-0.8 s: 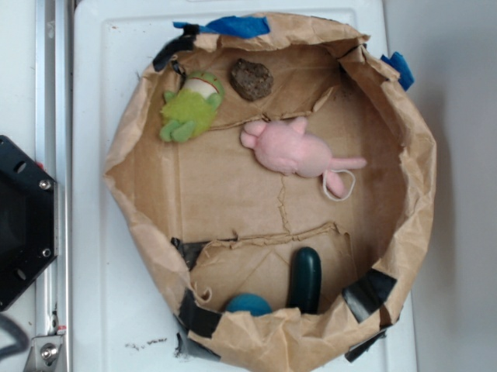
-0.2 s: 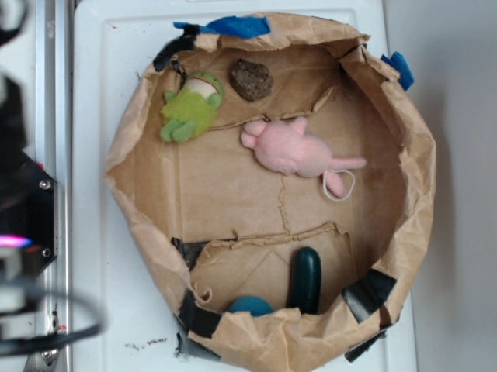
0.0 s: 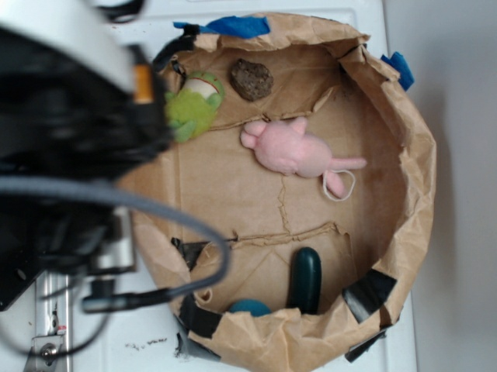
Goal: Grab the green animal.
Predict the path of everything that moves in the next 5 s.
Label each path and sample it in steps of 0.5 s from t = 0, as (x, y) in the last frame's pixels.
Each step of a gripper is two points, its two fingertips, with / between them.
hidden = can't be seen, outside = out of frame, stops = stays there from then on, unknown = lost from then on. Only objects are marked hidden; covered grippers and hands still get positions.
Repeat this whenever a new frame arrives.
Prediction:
robot's right gripper: (113, 129)/(116, 247) (242, 108)/(244, 203) (236, 128)/(235, 205) (214, 117)/(214, 190) (201, 87)/(199, 160) (206, 81)/(207, 152) (217, 92)/(222, 158) (224, 90)/(229, 155) (204, 84)/(214, 151) (194, 81)/(211, 148) (186, 75)/(205, 140)

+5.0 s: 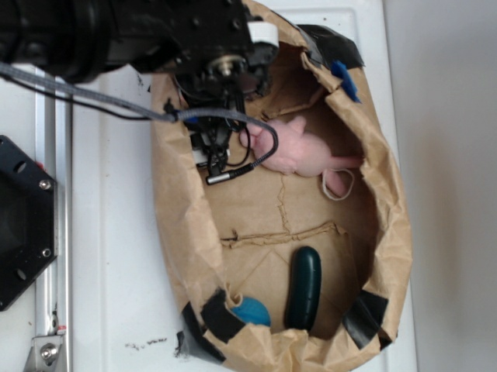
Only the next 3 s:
green plush frog: hidden hidden hidden (200, 95) (200, 95) (232, 133) (234, 142)
robot's right gripper: (186, 75)/(205, 140) (192, 78)/(212, 142) (202, 83)/(219, 137) (209, 91)/(221, 128) (211, 93)/(223, 130) (256, 122)/(269, 167) (268, 137)/(278, 189)

